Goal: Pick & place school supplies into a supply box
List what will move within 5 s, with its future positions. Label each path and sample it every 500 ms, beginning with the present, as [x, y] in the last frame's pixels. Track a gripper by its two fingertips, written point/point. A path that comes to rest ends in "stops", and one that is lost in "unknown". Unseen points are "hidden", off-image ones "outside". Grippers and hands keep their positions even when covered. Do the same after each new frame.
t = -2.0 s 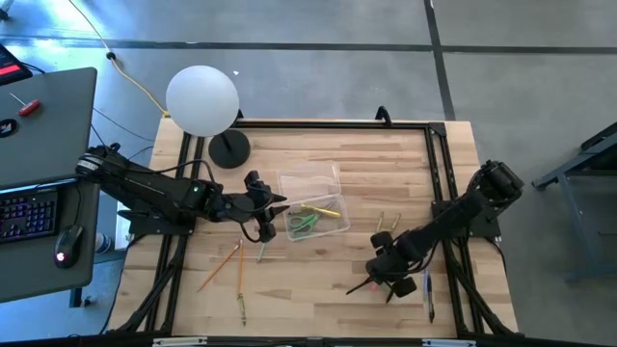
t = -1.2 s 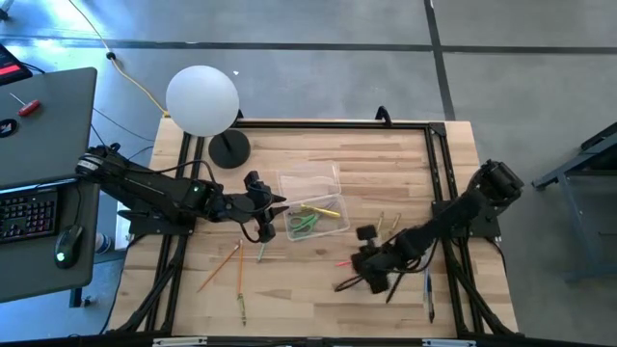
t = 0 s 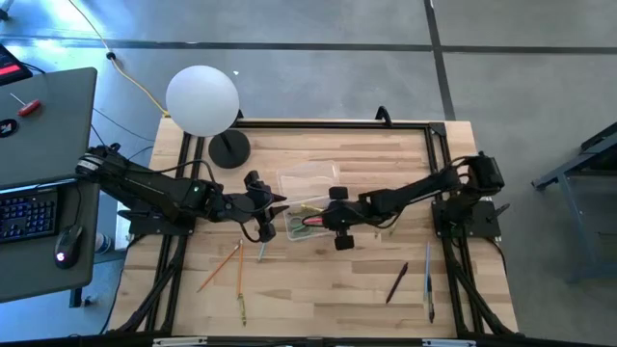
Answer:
black pen: [397, 282] [397, 282] [397, 282] hidden [397, 282] [396, 278] [383, 272] [339, 255] [318, 212] stops
robot's right gripper: [325, 222]/[325, 220] [323, 227]/[322, 220] [371, 275]/[367, 270] [386, 298]/[382, 293] [391, 303]/[387, 298] [384, 286]/[381, 281] [371, 275]/[370, 274] [327, 259]/[327, 258] [311, 217]/[311, 215] [310, 217]/[310, 212] [327, 224]/[328, 218]

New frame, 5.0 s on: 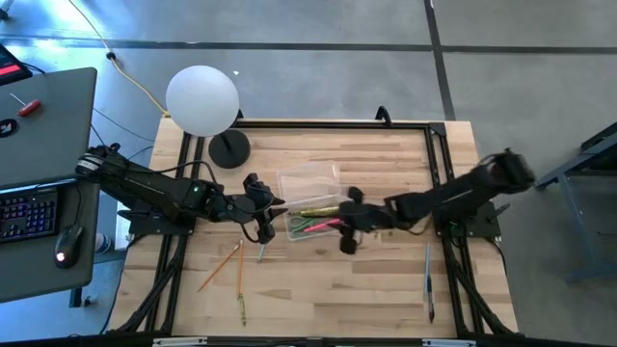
gray and black pen: [430, 298] [430, 298] [430, 298] [430, 298] [430, 298] [425, 298] [414, 298] [393, 283] [336, 204] hidden hidden
robot's right gripper: [327, 224]/[328, 218] [396, 262]/[398, 260] [433, 280]/[437, 279] [431, 286]/[438, 282] [428, 287]/[435, 283] [427, 286]/[433, 283] [425, 288]/[428, 286] [383, 284]/[385, 283] [323, 203]/[324, 202] [316, 210]/[316, 209] [307, 220]/[307, 218]

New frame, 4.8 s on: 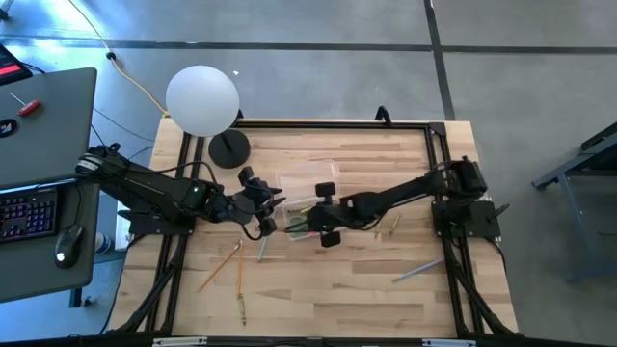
robot's left gripper: [282, 190]/[285, 198] [282, 193]/[285, 201] [282, 193]/[286, 202] [283, 193]/[286, 202] [283, 193]/[286, 202] [283, 193]/[286, 201] [283, 193]/[286, 201] [283, 193]/[286, 201] [283, 192]/[286, 200] [270, 175]/[274, 183] [266, 175]/[270, 183]
robot's right gripper: [314, 213]/[314, 212] [309, 217]/[308, 211] [348, 238]/[348, 230] [399, 284]/[398, 276] [397, 284]/[395, 277] [393, 284]/[391, 277] [393, 282]/[392, 279] [380, 277]/[380, 277] [330, 235]/[330, 235] [297, 223]/[297, 223] [296, 227]/[295, 226]

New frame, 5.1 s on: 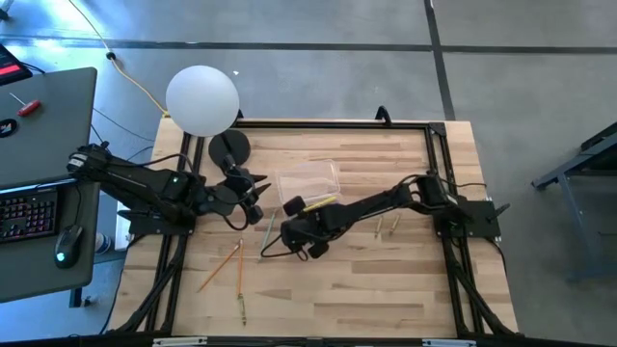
robot's right gripper: [298, 227]/[297, 225] [309, 221]/[307, 215] [356, 212]/[356, 207] [375, 232]/[376, 228] [385, 232]/[386, 228] [390, 235]/[390, 230] [388, 237]/[387, 233] [371, 238]/[371, 233] [382, 238]/[380, 234] [380, 238]/[377, 235] [379, 231]/[376, 228]

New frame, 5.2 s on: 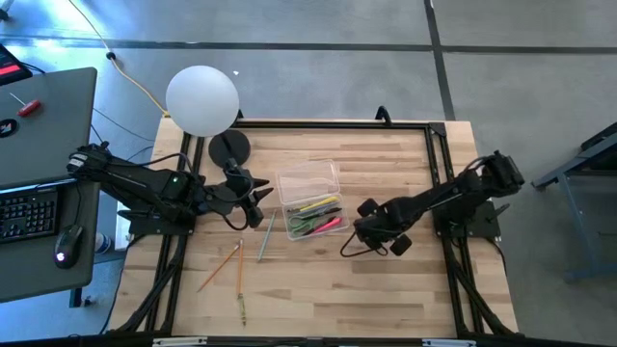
robot's right gripper: [380, 231]/[376, 227] [379, 232]/[376, 229] [367, 234]/[367, 233] [315, 232]/[315, 231] [315, 221]/[314, 219] [346, 216]/[344, 212] [398, 227]/[396, 223] [398, 233]/[395, 229] [394, 231]/[391, 228] [394, 232]/[393, 231] [345, 236]/[345, 236]

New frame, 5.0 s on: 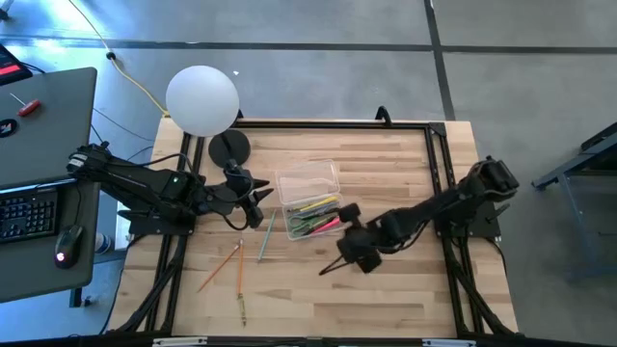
robot's left gripper: [269, 182]/[273, 190] [270, 190]/[273, 198] [243, 222]/[247, 229] [246, 236]/[252, 241] [267, 231]/[273, 234] [267, 230]/[273, 233] [271, 229]/[272, 229] [278, 233]/[278, 234] [280, 228]/[285, 233] [268, 228]/[275, 233] [268, 223]/[273, 227]
robot's right gripper: [345, 236]/[345, 236] [314, 213]/[314, 212] [313, 204]/[313, 199] [311, 206]/[311, 201] [300, 205]/[300, 200] [301, 206]/[301, 201] [301, 209]/[301, 204] [314, 232]/[314, 227] [321, 228]/[321, 224] stops

